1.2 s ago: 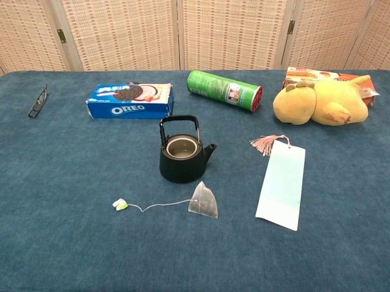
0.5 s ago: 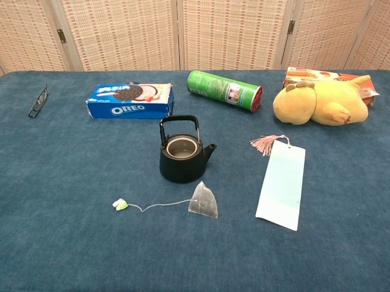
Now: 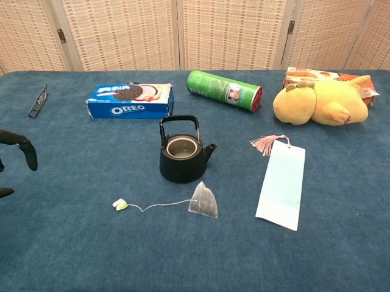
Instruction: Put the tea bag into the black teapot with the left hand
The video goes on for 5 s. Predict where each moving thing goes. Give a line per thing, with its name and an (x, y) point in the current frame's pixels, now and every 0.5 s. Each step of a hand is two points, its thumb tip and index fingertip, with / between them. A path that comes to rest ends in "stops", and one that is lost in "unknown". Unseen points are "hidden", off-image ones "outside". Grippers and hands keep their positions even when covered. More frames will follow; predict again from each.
tea bag with string: (204, 202) (204, 202) (204, 202) (204, 202) (204, 202) (204, 202) (199, 200) (168, 163) (175, 137) (182, 143) (180, 149)
left robot hand: (13, 190)/(35, 170) (87, 201)/(101, 188) (111, 204)/(124, 191) (118, 212)/(129, 203) (118, 210)/(124, 204) (118, 198)/(120, 195) (126, 158)/(128, 155) (150, 90)/(152, 87) (161, 54)/(163, 51) (159, 74)/(160, 72) (139, 144)/(141, 141)

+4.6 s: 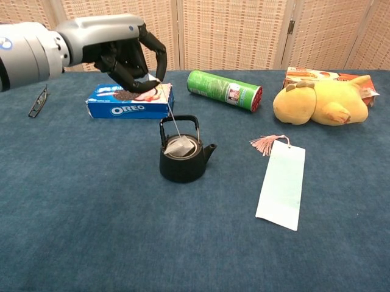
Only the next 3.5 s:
tea bag with string: (180, 147) (180, 149) (180, 149) (180, 149) (180, 149) (179, 155) stops
left robot hand: (157, 83)/(159, 80) (135, 159)/(136, 156) (112, 184)/(142, 128) (129, 182)/(168, 144) (146, 174)/(183, 146) (150, 183)/(184, 155) (157, 162)/(192, 132) (47, 78)/(70, 60)

